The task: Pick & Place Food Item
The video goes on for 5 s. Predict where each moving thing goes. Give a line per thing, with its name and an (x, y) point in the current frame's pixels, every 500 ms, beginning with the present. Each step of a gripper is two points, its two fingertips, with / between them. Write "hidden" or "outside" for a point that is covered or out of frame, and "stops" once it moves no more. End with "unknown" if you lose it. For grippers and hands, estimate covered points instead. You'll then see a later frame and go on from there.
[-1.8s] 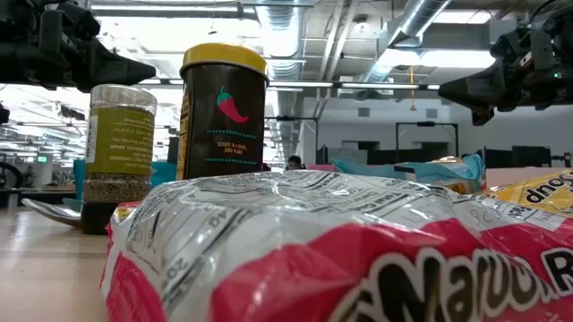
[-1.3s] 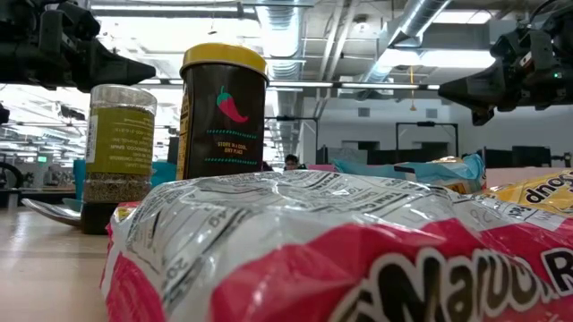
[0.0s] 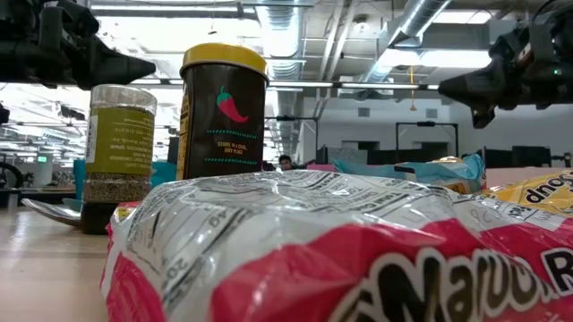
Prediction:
robot's left gripper: (155, 68)/(155, 68) (146, 16)/(146, 16) (160, 36)/(160, 36) (167, 46)/(167, 46) (169, 47)/(169, 47) (189, 37)/(189, 37) stops
robot's right gripper: (438, 88)/(437, 91) (444, 52)/(442, 57) (442, 60)/(442, 60) (422, 54)/(422, 54) (422, 72)/(422, 72) (426, 69)/(426, 69) (440, 81)/(440, 82) (413, 85)/(413, 85) (387, 95)/(387, 95) (364, 113)/(364, 113) (360, 105)/(360, 105)

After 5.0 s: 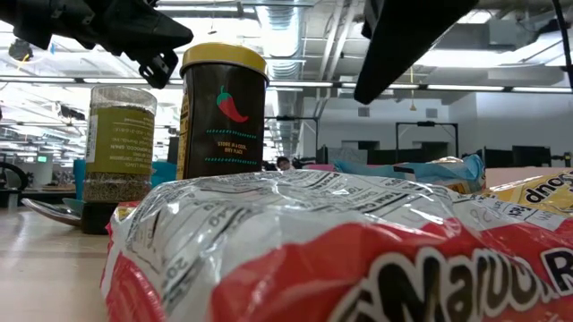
robot's right gripper: (360, 105)/(360, 105) (368, 115)/(364, 120) (354, 151)/(353, 150) (360, 174)/(360, 168) (358, 183)/(357, 177) (353, 182)/(353, 179) (369, 184)/(369, 183) (368, 142)/(368, 142) (426, 139)/(426, 139) (425, 143)/(414, 138) (397, 178)/(393, 166)

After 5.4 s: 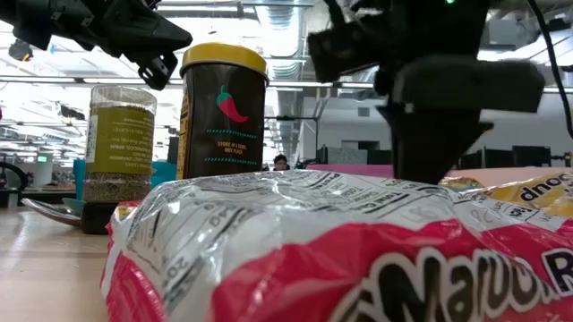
robot's right gripper: (409, 208)/(403, 193) (431, 137)/(425, 126) (441, 79)/(439, 74) (437, 79)/(435, 75) (401, 51)/(391, 65) outside/(336, 23) (321, 125)/(318, 131) (353, 130)/(352, 134) (425, 114)/(425, 127) (481, 168)/(486, 178) (504, 196)/(508, 206)

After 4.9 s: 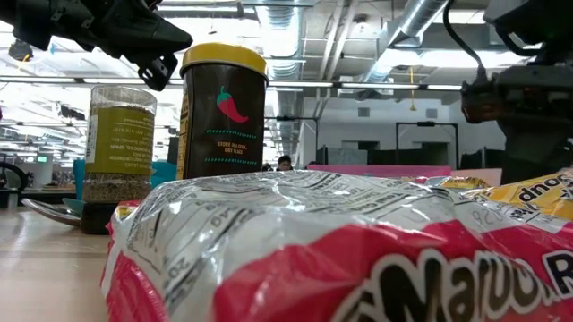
robot's right gripper: (504, 194)/(509, 203) (495, 196)/(499, 209) (497, 196)/(499, 209) (520, 149)/(518, 162) outside outside (561, 185)/(562, 185) (517, 182)/(517, 182) (497, 183)/(498, 183) (505, 177)/(505, 178) (496, 160)/(502, 170)

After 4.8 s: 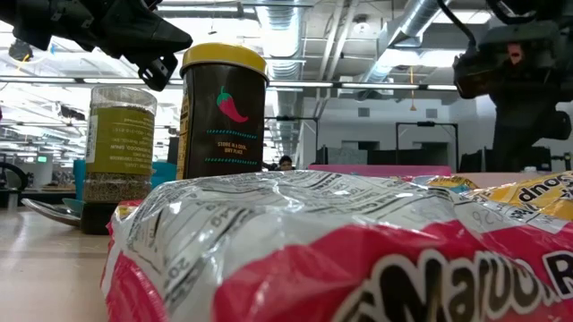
light blue snack bag: (419, 194) (419, 194) (419, 194) (418, 194) (416, 192) (414, 191) (416, 191) (419, 191) (415, 182) (405, 165) (372, 112)
robot's right gripper: (496, 160)/(498, 163) (493, 182)/(506, 203) (493, 201)/(504, 226) (494, 209)/(493, 228) (490, 224)/(479, 228) (484, 228)/(478, 228) (485, 228)/(482, 228) (474, 206)/(471, 207) (455, 183)/(453, 184) (437, 148)/(437, 149) (416, 81)/(415, 83)

